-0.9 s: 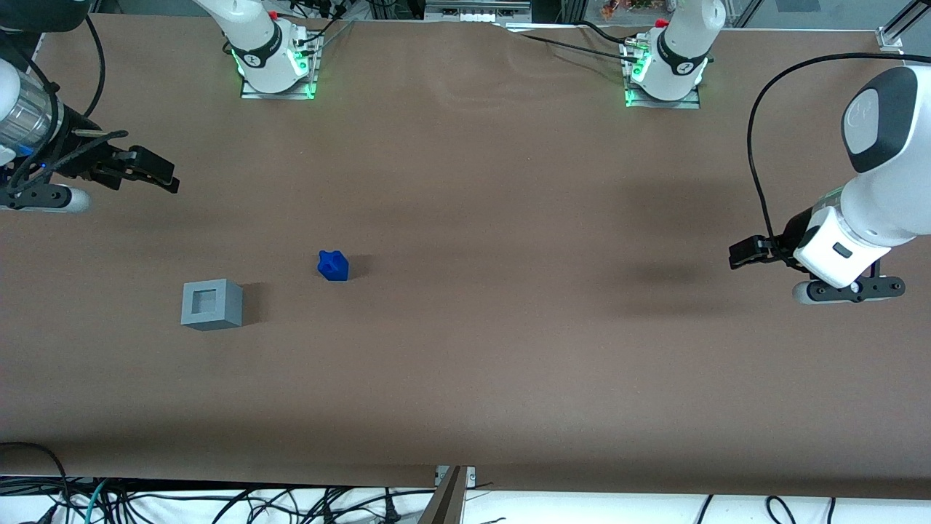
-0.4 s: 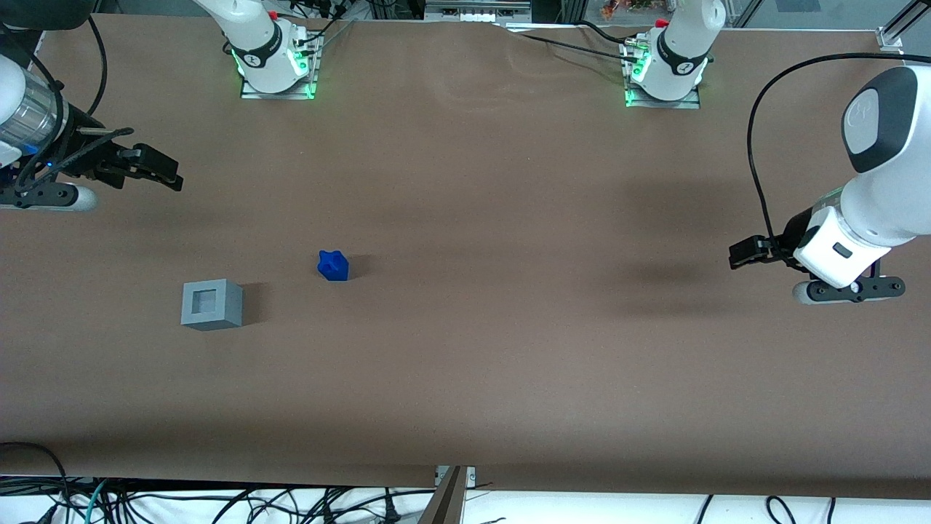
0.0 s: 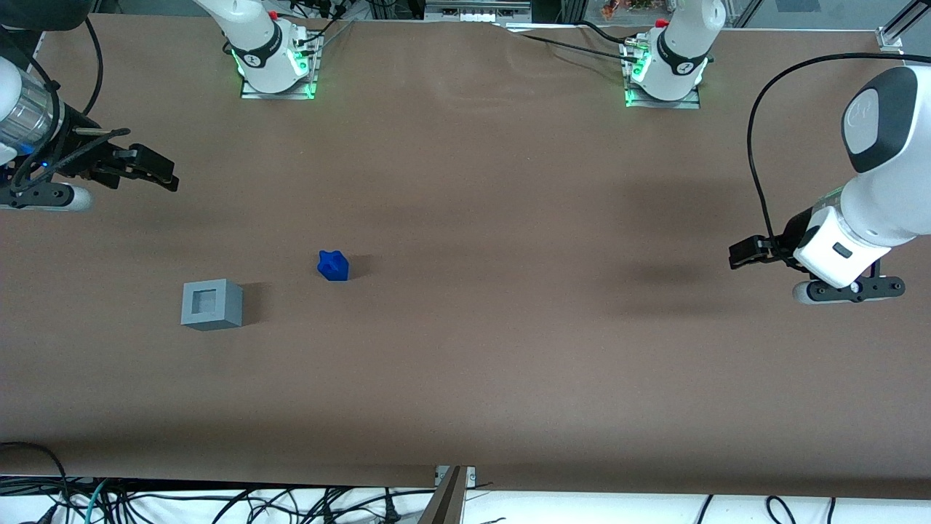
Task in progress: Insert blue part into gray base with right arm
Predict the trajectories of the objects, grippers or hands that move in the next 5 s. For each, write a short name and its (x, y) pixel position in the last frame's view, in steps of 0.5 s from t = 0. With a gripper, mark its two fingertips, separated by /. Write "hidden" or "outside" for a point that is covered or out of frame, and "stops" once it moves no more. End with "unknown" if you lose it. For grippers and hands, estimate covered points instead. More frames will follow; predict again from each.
blue part: (333, 265) (333, 265) (333, 265) (333, 265) (333, 265) (333, 265) (333, 265) (333, 265) (322, 270) (257, 279) (210, 283)
left gripper: (175, 191)/(177, 180) (176, 191)/(177, 180) (178, 192)/(179, 182) (181, 196)/(183, 186) (230, 220)/(232, 207) (309, 251)/(311, 238) (344, 264)/(347, 252) (346, 270)/(349, 257) (331, 271)/(334, 259) (268, 279)/(271, 268) (215, 283)/(218, 271)

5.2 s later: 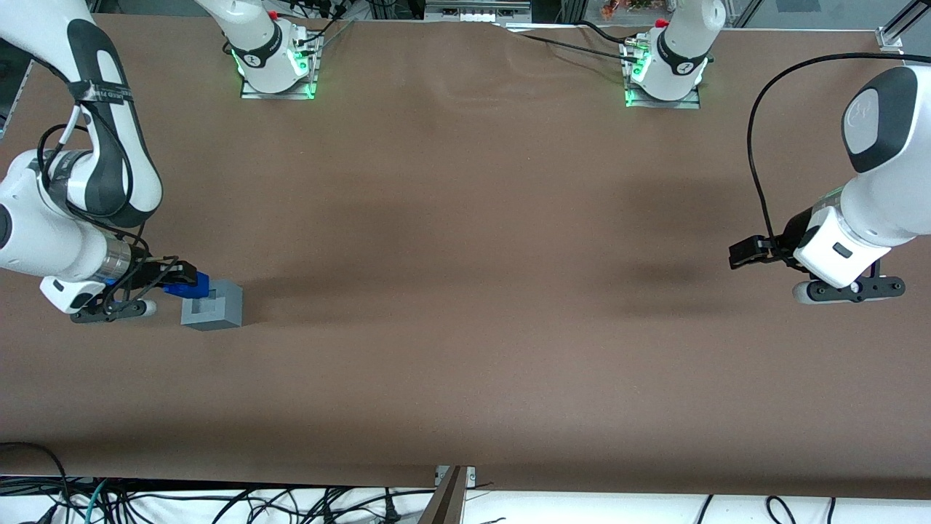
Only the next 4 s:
left gripper: (192, 284)/(195, 272) (195, 294)/(198, 282) (196, 297)/(199, 285) (201, 299)/(202, 287) (203, 301)/(203, 289) (207, 302)/(207, 290) (205, 306)/(205, 295) (182, 287)/(183, 276) (143, 210)/(145, 200)

